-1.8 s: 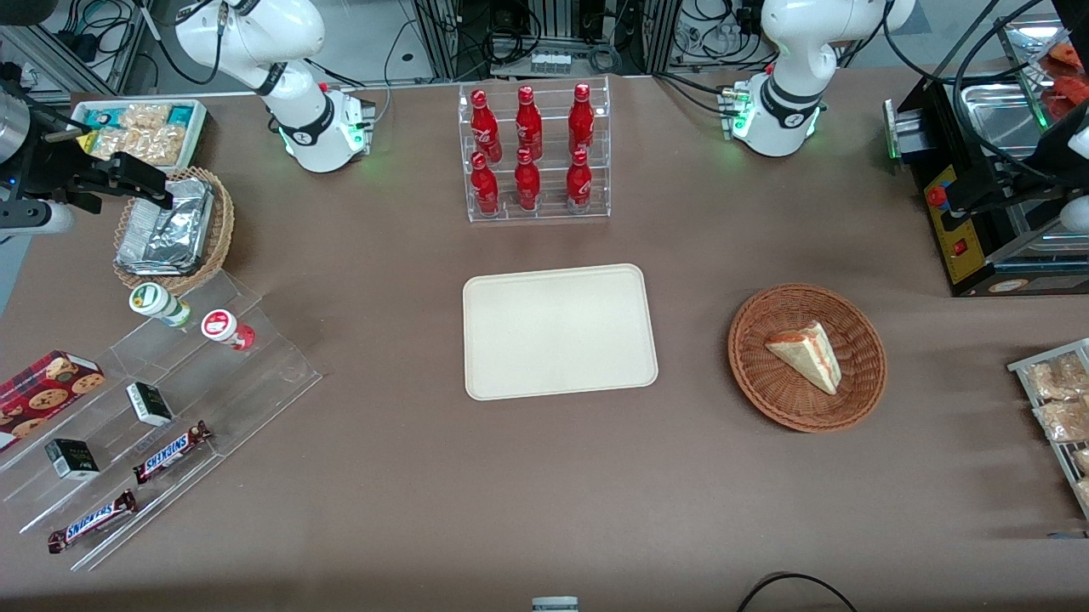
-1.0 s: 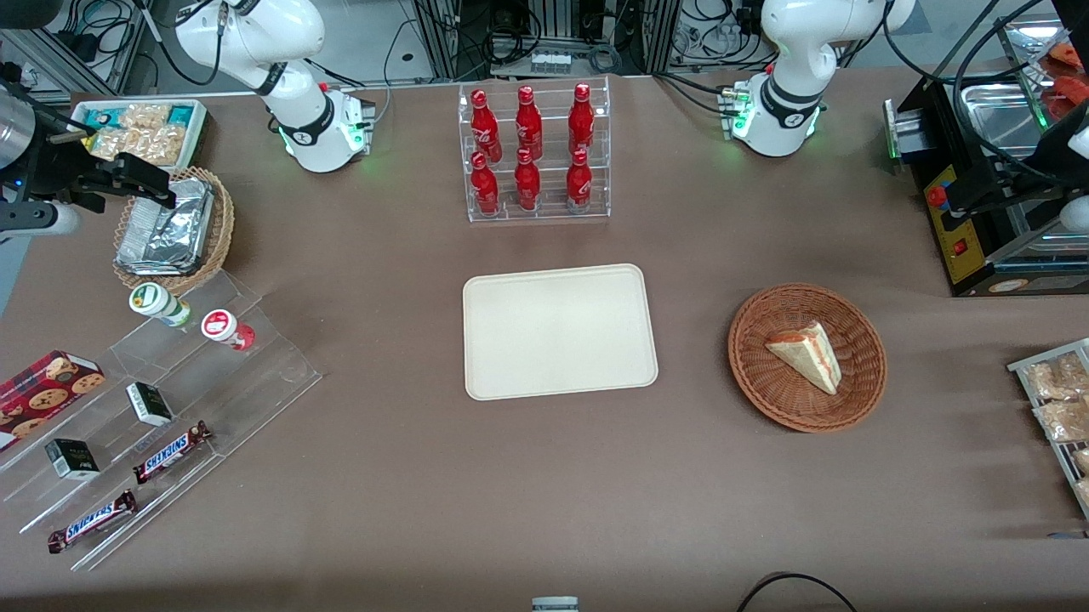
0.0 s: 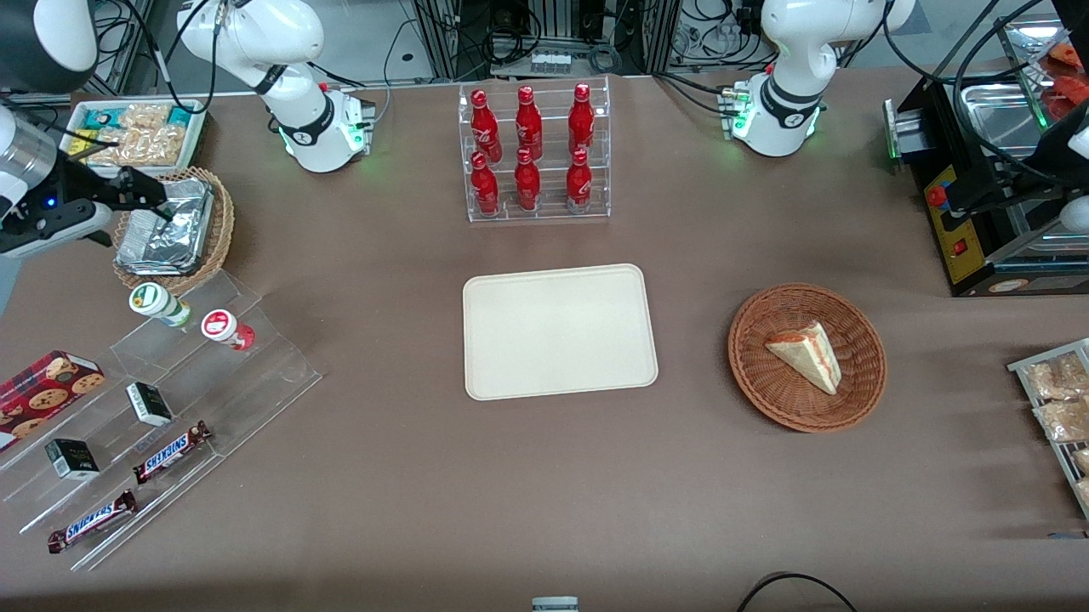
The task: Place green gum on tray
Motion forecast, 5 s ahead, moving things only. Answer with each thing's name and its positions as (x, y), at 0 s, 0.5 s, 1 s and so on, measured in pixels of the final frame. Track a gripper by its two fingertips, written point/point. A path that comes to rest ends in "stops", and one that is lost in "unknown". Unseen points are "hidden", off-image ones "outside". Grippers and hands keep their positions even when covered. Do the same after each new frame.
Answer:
white gum canister with green lid: (158, 304) (158, 304) (158, 304) (158, 304) (158, 304) (158, 304) (158, 304) (158, 304) (147, 307) (172, 287) (218, 264)
gripper: (113, 240)/(170, 218) (99, 270)/(150, 239) (106, 303)/(155, 271) (112, 311)/(159, 280) (123, 312)/(169, 282) (128, 314)/(174, 284) (128, 317)/(173, 288) (141, 314)/(169, 296) (130, 317)/(159, 298) (128, 298)/(158, 275) (190, 272)/(224, 252)

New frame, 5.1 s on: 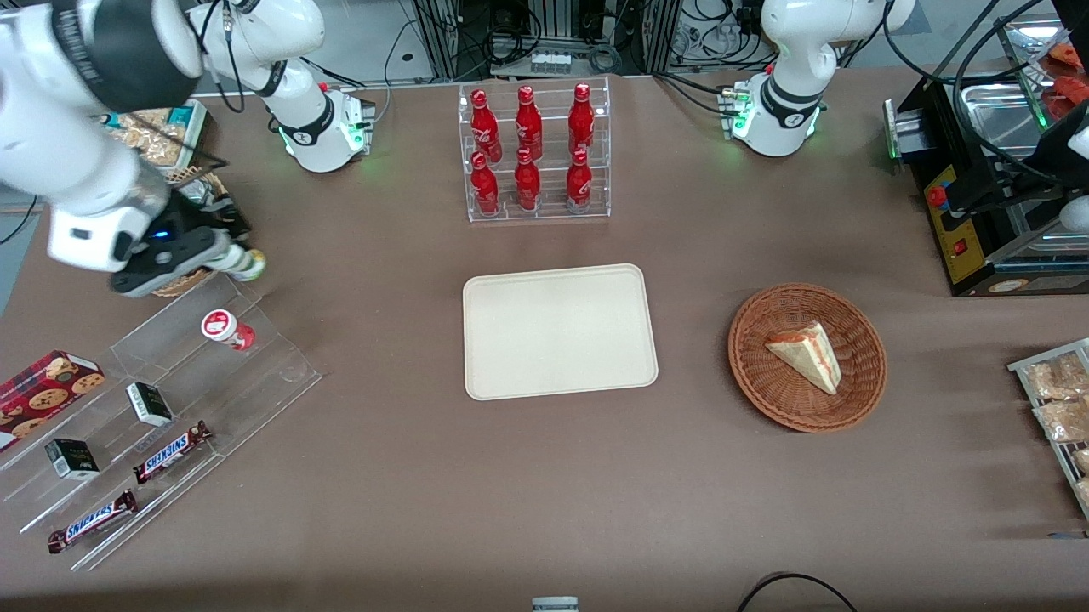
white gum canister with green lid: (237, 260) (324, 249) hidden hidden hidden hidden hidden hidden hidden hidden (560, 306)
gripper: (208, 267)/(243, 248) (297, 247)/(333, 234) (393, 261)/(428, 253) (484, 262)/(516, 258) (528, 272)/(558, 269) (546, 283)/(574, 281) (546, 297)/(574, 295) (548, 306)/(575, 304) (547, 308)/(574, 306) (541, 310)/(585, 307) (528, 287)/(577, 285)

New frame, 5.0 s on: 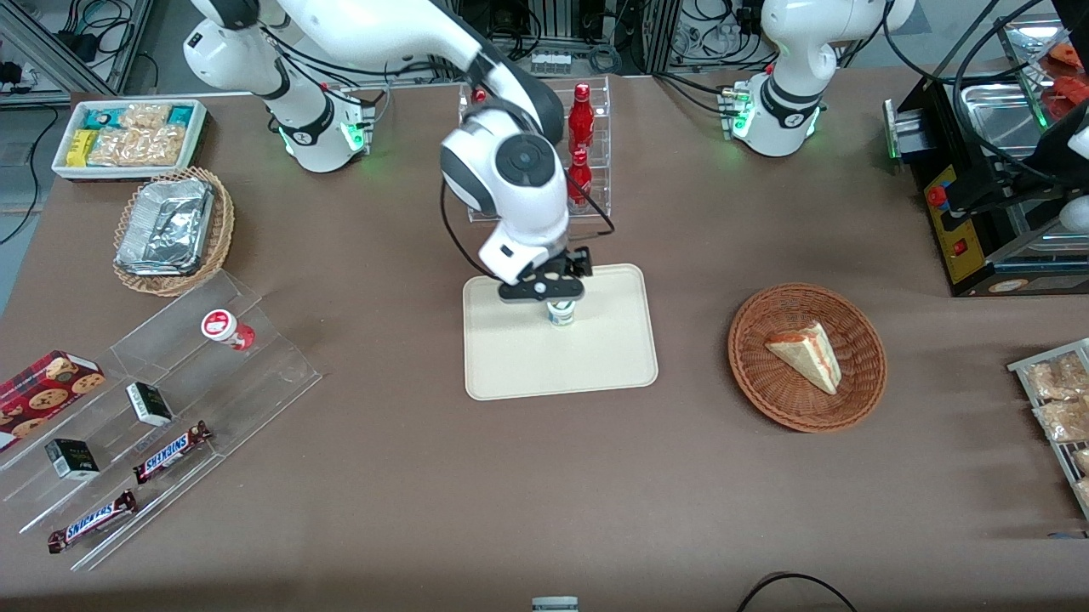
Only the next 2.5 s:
gripper: (526, 285)/(575, 283) (448, 244)/(504, 241) (317, 223)/(378, 214) (197, 235)/(259, 226) (121, 244)/(183, 235) (75, 243)/(138, 235)

